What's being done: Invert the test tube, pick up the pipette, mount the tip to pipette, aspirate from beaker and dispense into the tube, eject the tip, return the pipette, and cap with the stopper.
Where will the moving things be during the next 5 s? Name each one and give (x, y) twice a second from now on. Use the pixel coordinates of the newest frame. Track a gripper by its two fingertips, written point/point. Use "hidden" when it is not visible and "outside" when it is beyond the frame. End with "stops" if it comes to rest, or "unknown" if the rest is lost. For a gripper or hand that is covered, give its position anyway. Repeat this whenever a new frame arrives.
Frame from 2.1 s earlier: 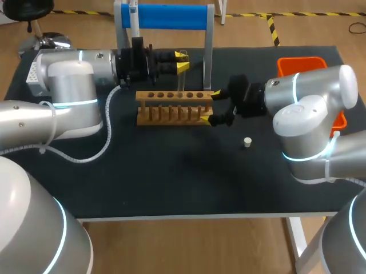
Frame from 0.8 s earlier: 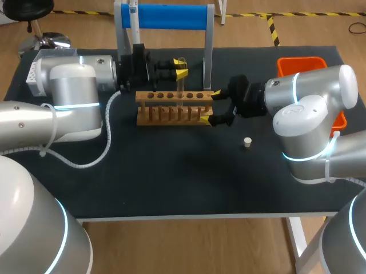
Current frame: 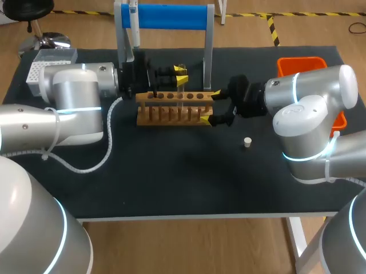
robot's left gripper: (187, 72)/(188, 77) (187, 66)/(189, 81) (164, 60)/(166, 80) (155, 58)/(158, 79) (104, 57)/(115, 74) (31, 75)/(51, 87) (3, 85)/(32, 92) (5, 84)/(34, 90) (14, 72)/(42, 77) (29, 70)/(55, 73) (35, 67)/(61, 69)

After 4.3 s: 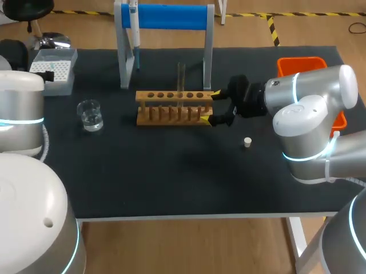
robot's left gripper: (23, 70)/(50, 74) (33, 67)/(58, 70) (39, 68)/(60, 69) (44, 67)/(59, 67) (47, 66)/(59, 66) (47, 64)/(58, 65) stops

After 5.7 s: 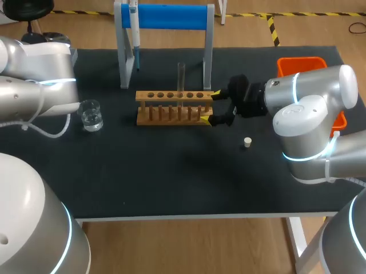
translucent blue pipette tip: hidden hidden hidden hidden hidden hidden (76, 54) (108, 71) (146, 93) (166, 100) (172, 101)
robot's left gripper: (51, 64)/(56, 64) (52, 64)/(53, 64) (50, 60)/(52, 60) (47, 49)/(49, 49) (53, 38)/(55, 39) (70, 44)/(72, 45) (66, 44)/(68, 45) (110, 66)/(111, 67) (151, 89)/(152, 90) (172, 96)/(172, 97) (177, 94)/(177, 96)

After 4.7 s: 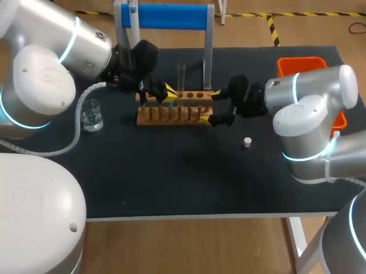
translucent blue pipette tip: (171, 102) (172, 101) (173, 100) (173, 100) (173, 100) (173, 100) (173, 100) (173, 100) (173, 100) (182, 103) (211, 112)
robot's left gripper: (175, 96)/(175, 97) (177, 94)/(178, 96) (177, 94)/(178, 96) (177, 94)/(178, 96) (177, 94)/(177, 96) (177, 94)/(178, 96) (177, 94)/(178, 96) (177, 94)/(178, 96) (177, 94)/(177, 95) (176, 90)/(179, 100) (175, 84)/(180, 107)
robot's right gripper: (200, 119)/(209, 99) (200, 119)/(209, 99) (200, 119)/(206, 98) (210, 122)/(210, 98) (198, 121)/(195, 97) (181, 113)/(180, 101) (169, 108)/(168, 96) (164, 107)/(162, 97) (162, 105)/(161, 101) (165, 104)/(165, 103) (196, 113)/(195, 111)

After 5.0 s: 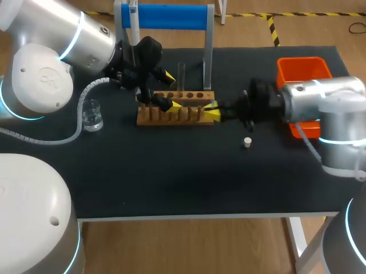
translucent blue pipette tip: (213, 112) (262, 123) (271, 127) (279, 130) stops
robot's left gripper: (175, 84)/(180, 107) (175, 84)/(180, 107) (175, 84)/(180, 107) (175, 84)/(180, 107) (171, 84)/(177, 106) (127, 61)/(143, 79) (117, 57)/(141, 67) (122, 52)/(147, 58) (126, 44)/(152, 49) (126, 31)/(154, 35) (125, 25)/(146, 26)
robot's right gripper: (199, 113)/(198, 112) (248, 124)/(248, 123) (271, 134)/(270, 133) (268, 132)/(267, 131) stops

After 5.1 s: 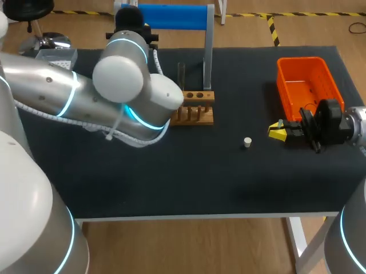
white and blue pipette: (135, 31) hidden hidden hidden hidden hidden hidden hidden (143, 22) (144, 25) (146, 27)
robot's left gripper: (127, 25)/(144, 25) (127, 21)/(142, 21) (127, 19)/(142, 19) (126, 18)/(140, 18) (126, 17)/(140, 17) (127, 16)/(140, 16) (129, 16)/(137, 16) (129, 5)/(137, 5) (137, 1)/(145, 3) (138, 9)/(145, 11) (154, 14)/(160, 18)

